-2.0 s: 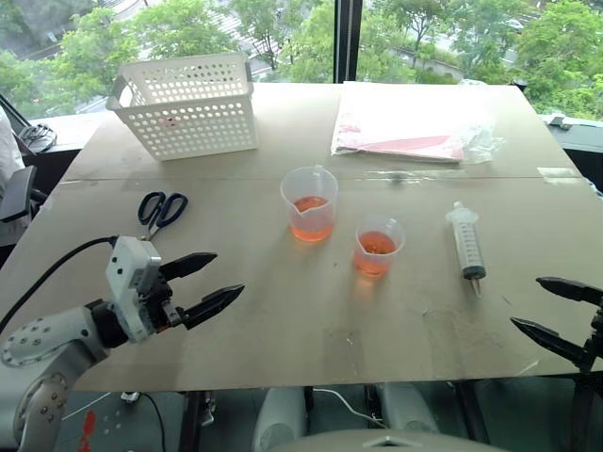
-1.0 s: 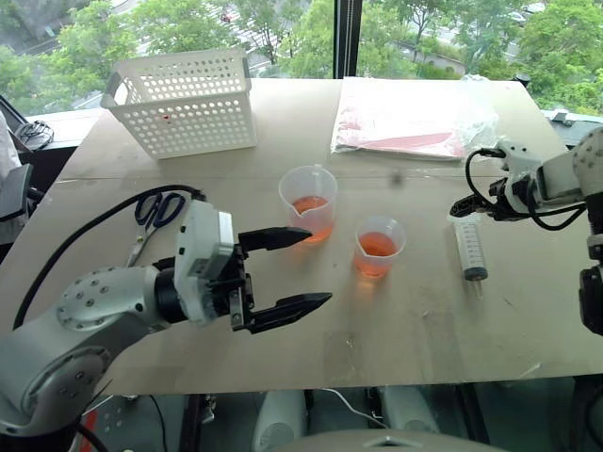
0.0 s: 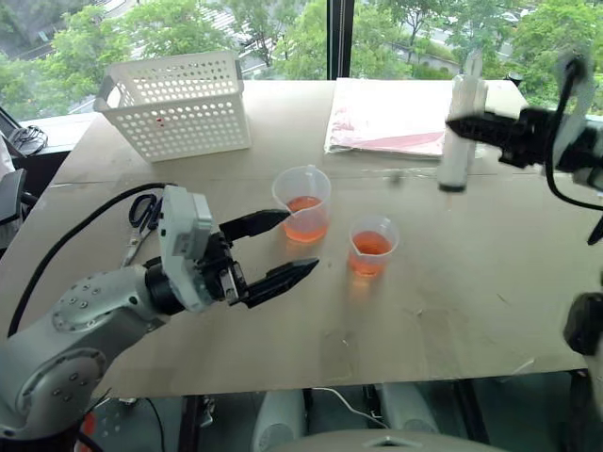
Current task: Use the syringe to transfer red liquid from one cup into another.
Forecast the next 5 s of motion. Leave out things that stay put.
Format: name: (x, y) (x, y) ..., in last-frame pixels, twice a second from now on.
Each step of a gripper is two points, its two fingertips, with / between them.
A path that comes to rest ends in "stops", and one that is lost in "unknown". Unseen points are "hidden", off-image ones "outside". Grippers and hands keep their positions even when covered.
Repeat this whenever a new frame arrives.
large clear plastic syringe: (462, 128) (334, 105) (296, 168) (286, 169) (293, 169) (299, 166) (298, 164) (295, 162) (290, 148) (286, 119) (344, 86)
left gripper: (291, 214)/(319, 260) (238, 136)/(271, 166) (203, 89)/(238, 123) (251, 98)/(273, 138) (293, 120)/(297, 128) (298, 113)/(301, 120) (298, 109)/(301, 116) (294, 104)/(298, 111) (273, 88)/(281, 96) (232, 62)/(251, 71) (255, 101)/(266, 114)
right gripper: (466, 115)/(446, 123) (342, 84)/(315, 95) (303, 148)/(279, 167) (292, 151)/(267, 170) (301, 153)/(277, 171) (306, 148)/(282, 165) (307, 150)/(282, 167) (304, 152)/(279, 169) (298, 139)/(273, 156) (295, 108)/(268, 125) (351, 78)/(322, 92)

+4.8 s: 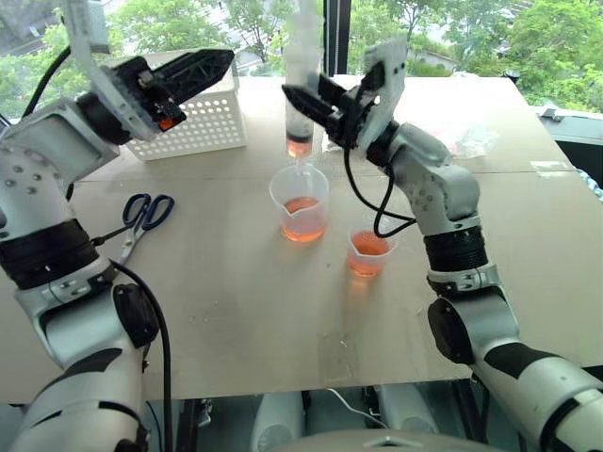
large clear plastic syringe: (301, 80) (407, 94) (388, 158) (380, 184) (383, 182) (381, 187) (375, 196) (397, 166) (405, 148) (405, 154) (465, 185)
left gripper: (224, 53)/(235, 54) (301, 174)/(313, 203) (317, 149)/(328, 183) (349, 114)/(363, 150) (383, 110)/(392, 130) (392, 127)/(395, 135) (386, 140)/(390, 148) (388, 123)/(396, 151) (361, 157)/(375, 196) (386, 155)/(400, 200) (356, 180)/(371, 226)
right gripper: (310, 73)/(282, 86) (414, 86)/(383, 102) (395, 151)/(367, 168) (387, 176)/(360, 193) (389, 175)/(363, 192) (388, 176)/(361, 194) (383, 178)/(356, 198) (405, 153)/(375, 169) (414, 136)/(382, 151) (413, 142)/(380, 158) (470, 169)/(443, 183)

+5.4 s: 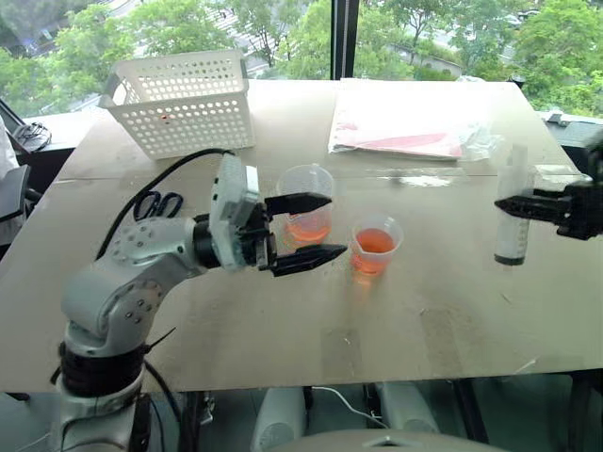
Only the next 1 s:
large clear plastic syringe: (514, 210) (484, 247) (481, 251)
left gripper: (333, 200)/(348, 248) (327, 237)/(342, 291) (275, 238)/(301, 273)
right gripper: (516, 191)/(494, 202) (487, 229)/(463, 244) (529, 245)/(505, 271)

